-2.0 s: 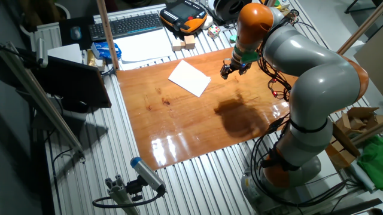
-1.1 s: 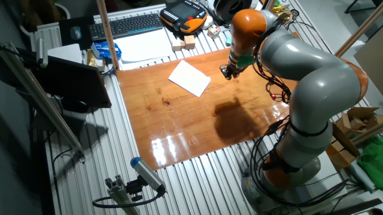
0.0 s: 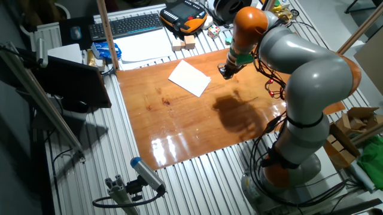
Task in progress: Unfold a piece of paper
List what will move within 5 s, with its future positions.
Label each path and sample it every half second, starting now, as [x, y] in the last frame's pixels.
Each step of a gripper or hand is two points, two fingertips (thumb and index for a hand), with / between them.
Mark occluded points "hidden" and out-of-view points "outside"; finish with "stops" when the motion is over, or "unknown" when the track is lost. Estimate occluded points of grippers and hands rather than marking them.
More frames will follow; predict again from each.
gripper: [225, 78]/[225, 78] [223, 78]/[223, 78] [219, 77]/[219, 77] [217, 78]/[217, 78] [215, 79]/[215, 79] [215, 79]/[215, 79] [215, 79]/[215, 79] [215, 79]/[215, 79] [214, 79]/[214, 79] [211, 77]/[212, 77] [207, 78]/[214, 76]

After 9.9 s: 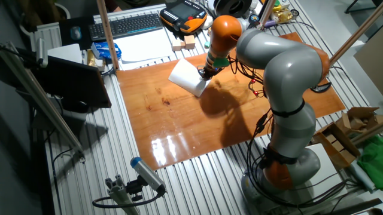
gripper: [205, 79]/[205, 79] [208, 78]/[208, 78] [208, 80]/[208, 80] [207, 82]/[207, 82] [205, 86]/[205, 86] [204, 89]/[204, 89] [203, 91]/[203, 91] [201, 92]/[203, 92] [198, 94]/[205, 93] stops

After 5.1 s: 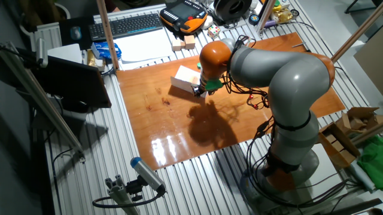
white sheet of paper: [190, 82] [190, 82] [190, 82] [190, 82] [190, 82] [190, 82] [190, 82] [190, 82] [188, 86] [186, 90] [186, 89]

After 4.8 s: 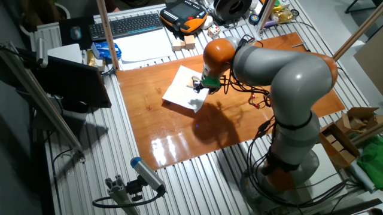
gripper: [198, 91]/[208, 93] [200, 91]/[205, 91] [202, 92]/[202, 92] [202, 92]/[202, 92] [202, 92]/[202, 92] [200, 92]/[200, 92] [194, 92]/[194, 92] [192, 94]/[192, 94] stops

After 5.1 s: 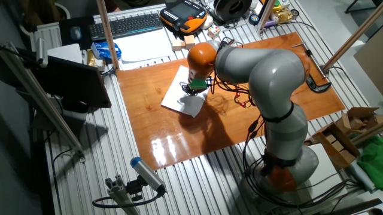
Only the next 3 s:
human hand: [120, 10]/[117, 13] [120, 10]/[117, 13] [132, 7]/[128, 10] [139, 3]/[134, 8] [144, 5]/[140, 11] [148, 9]/[146, 17] [151, 11]/[150, 20]
gripper: [191, 94]/[191, 94] [195, 93]/[195, 93] [199, 89]/[199, 89] [205, 84]/[205, 84] stops

